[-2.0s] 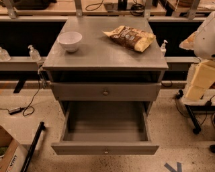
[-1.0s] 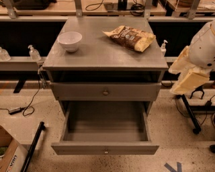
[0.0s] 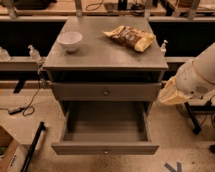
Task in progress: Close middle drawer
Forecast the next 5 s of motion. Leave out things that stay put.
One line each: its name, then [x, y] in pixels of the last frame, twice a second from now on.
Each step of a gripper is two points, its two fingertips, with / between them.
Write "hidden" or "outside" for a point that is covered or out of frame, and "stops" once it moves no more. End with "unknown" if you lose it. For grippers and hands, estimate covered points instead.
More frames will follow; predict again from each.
robot gripper with yellow fingers: [159, 98]/[160, 101] [154, 105]/[156, 108] [145, 120]/[147, 123] [140, 132]/[142, 135] [139, 138]/[140, 141] [135, 144]/[137, 147] [131, 150]/[132, 154] [131, 152]/[133, 155] [129, 153]/[131, 156] [127, 154]/[129, 157] [125, 156]/[126, 159]

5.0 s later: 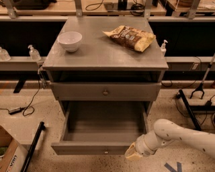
gray drawer with round knob: [105, 127] [105, 125] [105, 123] [105, 121] [105, 119] [105, 118] [105, 116] [105, 112] [105, 110] [105, 108] [105, 106]
robot gripper with yellow fingers: [125, 156]/[126, 159] [123, 157]/[124, 160] [120, 158]/[122, 161] [118, 158]/[119, 160] [117, 155]/[118, 158] [115, 151]/[117, 154] [115, 146]/[116, 148] [115, 141]/[116, 143] [113, 136]/[115, 138] [112, 131]/[113, 134] [110, 126]/[111, 129]

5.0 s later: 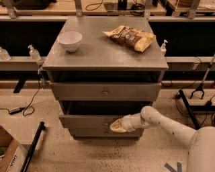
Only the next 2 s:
robot gripper with yellow fingers: [110, 126]/[111, 129] [111, 124]/[112, 126] [113, 121]/[114, 123] stops

